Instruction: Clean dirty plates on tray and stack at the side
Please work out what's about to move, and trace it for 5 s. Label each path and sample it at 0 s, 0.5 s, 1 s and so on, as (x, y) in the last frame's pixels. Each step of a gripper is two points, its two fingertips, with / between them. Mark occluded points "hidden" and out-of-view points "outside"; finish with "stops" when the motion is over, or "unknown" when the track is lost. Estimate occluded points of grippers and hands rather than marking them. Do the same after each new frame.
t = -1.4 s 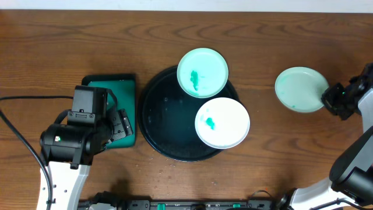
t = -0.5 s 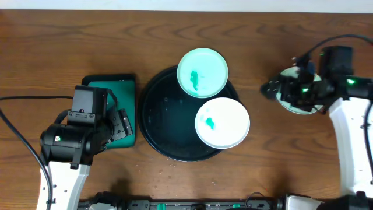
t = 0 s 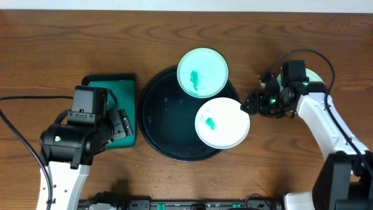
white plate: (222, 123) (219, 124) (215, 126) (210, 127) (202, 127) (195, 127) stops
robot's left gripper: (99, 132)/(125, 122) (99, 132)/(125, 122) (99, 132)/(125, 122) (103, 126)/(123, 118) (100, 119)/(120, 111) (101, 119)/(117, 112) (108, 121)/(121, 115) (107, 120)/(121, 114) (101, 114)/(121, 106) (100, 109)/(118, 102) (101, 108)/(119, 100)
robot's right gripper: (242, 108)/(257, 110) (239, 119)/(243, 119) (240, 123)/(240, 123) (232, 119)/(232, 119) (219, 123)/(219, 123) stops

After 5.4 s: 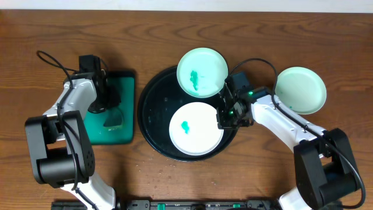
robot's left gripper: (108, 105)/(114, 102) (106, 106)/(117, 102) (97, 114)/(117, 105) (103, 131)/(124, 121) (115, 123)/(120, 121) (116, 123)/(121, 121) (107, 123)/(128, 114) (105, 116)/(127, 107) (107, 112)/(126, 105) (112, 111)/(122, 107) (117, 110)/(118, 109)

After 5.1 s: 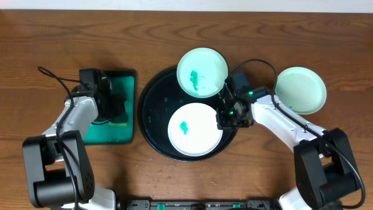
white plate: (195, 130) (195, 130) (195, 130) (195, 129) (193, 127) (187, 125) stops
green sponge: (118, 116) (103, 80) (91, 70) (97, 79) (121, 116) (151, 113) (165, 123) (182, 132) (197, 136) (192, 127) (173, 119)
robot's left gripper: (117, 110)/(118, 109) (102, 89)/(103, 89) (91, 82)/(92, 82) (96, 86)/(97, 86) (115, 109)/(116, 109) (153, 112)/(154, 112) (168, 121)/(169, 120) (179, 123)/(181, 123) (202, 133)/(203, 132) (203, 127)/(205, 126) (168, 115)/(169, 114)
robot's right gripper: (220, 127)/(220, 127) (219, 126)/(219, 126) (219, 127)/(219, 127) (219, 126)/(219, 126) (218, 126)/(218, 126) (211, 126)/(211, 126) (210, 128)/(210, 128) (211, 129)/(211, 129) stops

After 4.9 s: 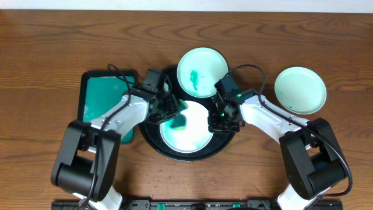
white plate: (186, 127) (185, 128) (189, 129) (190, 129) (190, 129) (190, 129) (189, 129) (188, 128) (188, 128) (185, 128) (181, 121)
stained mint green plate: (203, 73) (202, 72) (206, 72) (208, 72) (208, 72) (208, 72) (209, 72) (210, 73) (210, 73) (211, 74) (214, 75)
green sponge: (177, 117) (155, 128) (176, 129) (188, 131) (196, 134) (185, 132) (148, 121) (118, 113) (117, 119) stops
robot's left gripper: (175, 115)/(176, 114) (151, 122)/(153, 122) (169, 120)/(170, 120) (196, 129)/(197, 129) (202, 131)/(204, 131) (193, 127)/(194, 127) (144, 111)/(146, 111) (110, 107)/(111, 106) (109, 114)/(122, 104) (107, 104)/(126, 93) (113, 112)/(134, 102)
robot's right gripper: (212, 132)/(212, 132) (210, 132)/(210, 132) (215, 132)/(215, 132) (214, 131)/(214, 131) (214, 131)/(214, 131) (213, 132)/(213, 132) (213, 132)/(213, 132) (213, 132)/(213, 132) (213, 132)/(213, 132) (209, 130)/(209, 130) (203, 125)/(203, 125)

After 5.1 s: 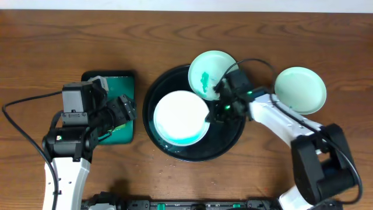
white plate: (181, 118) (201, 130) (221, 142) (209, 119) (210, 97) (213, 97) (215, 93) (216, 95) (217, 95) (218, 93) (201, 108)
robot's right gripper: (207, 120)/(207, 120) (239, 122)/(239, 122) (247, 148)/(247, 148) (226, 106)/(226, 106) (236, 98)/(236, 98) (237, 89)/(237, 89) (233, 84)/(233, 84) (221, 85)/(221, 85) (223, 83)/(223, 83) (223, 83)/(223, 83) (209, 96)/(209, 96)

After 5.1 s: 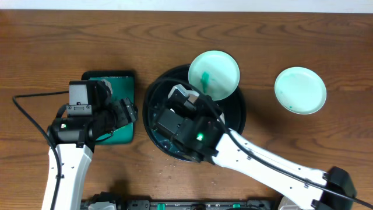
white plate: (196, 111) (188, 111) (219, 78) (277, 85) (301, 89) stops
stained mint green plate: (214, 75) (214, 75) (214, 75) (214, 75) (214, 75) (214, 75) (214, 75) (210, 74) (206, 73) (201, 88) (196, 102)
robot's left gripper: (115, 119)/(136, 108) (115, 119)/(136, 109) (115, 120)/(136, 109) (115, 120)/(136, 110) (115, 120)/(136, 110) (115, 121)/(136, 110) (115, 121)/(136, 110) (115, 122)/(136, 112) (115, 123)/(136, 112) (115, 124)/(136, 113) (106, 120)/(125, 111)
robot's right gripper: (208, 98)/(208, 98) (205, 105)/(205, 105) (254, 79)/(254, 79) (318, 94)/(318, 94) (318, 100)/(326, 112) (304, 78)/(316, 89) (256, 67)/(267, 69) (226, 71)/(237, 73) (230, 75)/(230, 75) (225, 95)/(225, 95) (220, 105)/(220, 105)

